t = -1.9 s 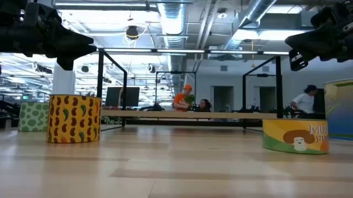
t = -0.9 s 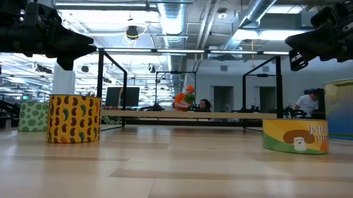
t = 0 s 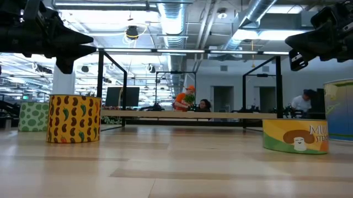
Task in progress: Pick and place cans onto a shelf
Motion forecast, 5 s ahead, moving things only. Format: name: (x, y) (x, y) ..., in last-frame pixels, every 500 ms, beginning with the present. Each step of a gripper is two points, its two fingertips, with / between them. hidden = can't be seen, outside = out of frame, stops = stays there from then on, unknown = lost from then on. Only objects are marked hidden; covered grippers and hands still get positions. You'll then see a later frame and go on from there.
robot's left gripper: (95, 50)/(92, 43) (92, 49)/(88, 40) (94, 42)/(90, 34) (88, 6)/outside outside (112, 6)/outside (119, 15)/(114, 7) (120, 18)/(117, 10) stops
robot's right gripper: (288, 40)/(286, 42) (288, 37)/(286, 39) (286, 25)/(284, 27) outside outside outside outside outside (322, 45)/(319, 48) (321, 60)/(320, 62) (329, 84)/(329, 86)

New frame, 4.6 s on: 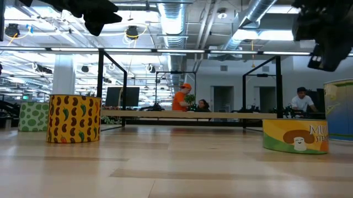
tall blue and yellow peas can: (346, 110) (346, 110) (349, 110) (351, 110) (329, 96) (262, 45) (207, 28) (188, 47) (189, 61) (184, 60) (174, 67)
wooden shelf with black metal frame: (190, 99) (190, 99) (190, 99) (190, 99) (190, 99) (185, 99) (181, 99) (181, 99) (186, 99) (192, 99) (192, 99)
robot's left gripper: (121, 19)/(117, 11) (121, 19)/(117, 11) (121, 21)/(118, 13) (121, 21)/(119, 14) (121, 21)/(119, 14) (121, 23)/(118, 17) (115, 36)/(113, 30) (87, 42)/(86, 38) (101, 64)/(102, 62) (88, 57)/(89, 56) (80, 55)/(81, 53)
robot's right gripper: (327, 68)/(325, 71) (330, 84)/(329, 86) (331, 80)/(327, 86) (348, 91)/(343, 96) (321, 87)/(321, 87) (257, 21)/(257, 21) (207, 13)/(207, 13) (194, 41)/(194, 41) (195, 47)/(195, 47) (191, 44)/(191, 44) (179, 51)/(179, 51)

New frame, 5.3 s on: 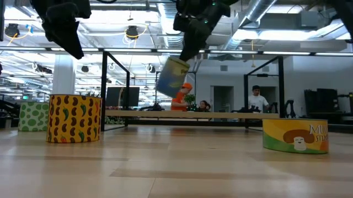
tall blue and yellow peas can: (173, 78) (175, 80) (180, 86) (182, 90) (181, 92) (175, 91) (167, 91) (164, 91) (154, 90) (143, 90) (139, 90)
robot's left gripper: (80, 58)/(82, 57) (81, 60)/(82, 59) (81, 60)/(83, 59) (81, 61)/(83, 59) (81, 61)/(83, 59) (80, 62)/(82, 61) (72, 75)/(73, 75) stops
robot's right gripper: (177, 63)/(177, 63) (178, 65)/(178, 65) (181, 69)/(181, 70) (182, 69)/(181, 71) (193, 75)/(192, 75) (199, 94)/(199, 94) (172, 84)/(172, 84) (192, 87)/(192, 88) (165, 78)/(165, 79) (167, 81)/(167, 81) (148, 71)/(149, 72)

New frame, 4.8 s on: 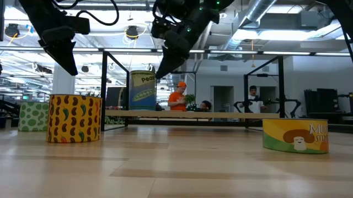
tall blue and yellow peas can: (142, 90) (135, 90) stops
teal and yellow carrots can: hidden hidden hidden hidden hidden hidden hidden (61, 102) (109, 105) stops
orange bean-patterned can: (74, 119) (74, 119) (74, 119) (74, 119) (74, 119) (74, 119) (74, 119) (108, 119) (143, 120) stops
robot's left gripper: (74, 74)/(75, 75) (74, 74)/(75, 74) (64, 78)/(63, 77) outside outside outside outside (36, 96)/(27, 97) (74, 96)/(68, 95) outside (13, 55)/outside
robot's right gripper: (154, 76)/(155, 76) (146, 69)/(147, 70) (174, 33)/(173, 36) (211, 39)/(210, 42) (208, 39)/(208, 41) (213, 32)/(213, 36) (220, 22)/(219, 27) (221, 22)/(220, 26) (222, 23)/(221, 27) (161, 18)/(162, 22) (132, 59)/(134, 61)

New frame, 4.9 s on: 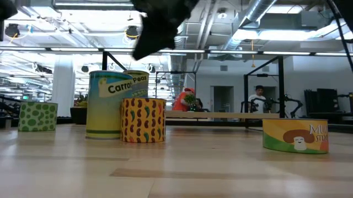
teal and yellow carrots can: (109, 105) (109, 105) (109, 105) (108, 105) (109, 105) (113, 88) (143, 60) (180, 41) (176, 64) (163, 88) (161, 93)
orange bean-patterned can: (143, 120) (143, 120) (143, 120) (145, 120) (146, 120) (158, 121) (167, 121) stops
robot's left gripper: outside (23, 59)/(9, 60) (18, 57)/(3, 56) (18, 57)/(2, 55) (18, 56)/(1, 54) (17, 55)/outside (18, 54)/(1, 50) (20, 54)/(4, 51) (21, 54)/(5, 51) (24, 55)/(8, 52) (24, 55)/(8, 52)
robot's right gripper: (133, 57)/(135, 59) (123, 52)/(125, 55) (114, 59)/(120, 65) (112, 81)/(119, 85) (120, 85)/(124, 87) (122, 81)/(122, 81) (142, 7)/(142, 7) (179, 31)/(179, 31) (170, 49)/(170, 49) (161, 80)/(162, 80) (160, 80)/(161, 81)

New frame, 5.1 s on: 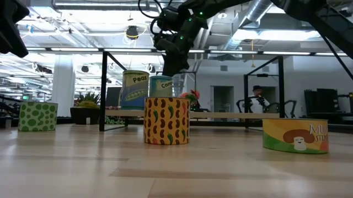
green dotted peas can: (37, 117) (37, 117) (37, 117) (42, 115) (54, 112) (73, 113) (97, 118) (116, 118) stops
robot's left gripper: (24, 55)/(8, 52) (23, 55)/(8, 52) (48, 63)/(49, 66) (56, 72)/(59, 78) (29, 107)/(31, 113) (52, 93)/(54, 97) (56, 100)/(59, 102) (84, 99)/(85, 96) outside outside outside
robot's right gripper: (160, 80)/(161, 81) (165, 62)/(167, 63) (203, 7)/(203, 12) outside outside outside outside outside outside outside outside

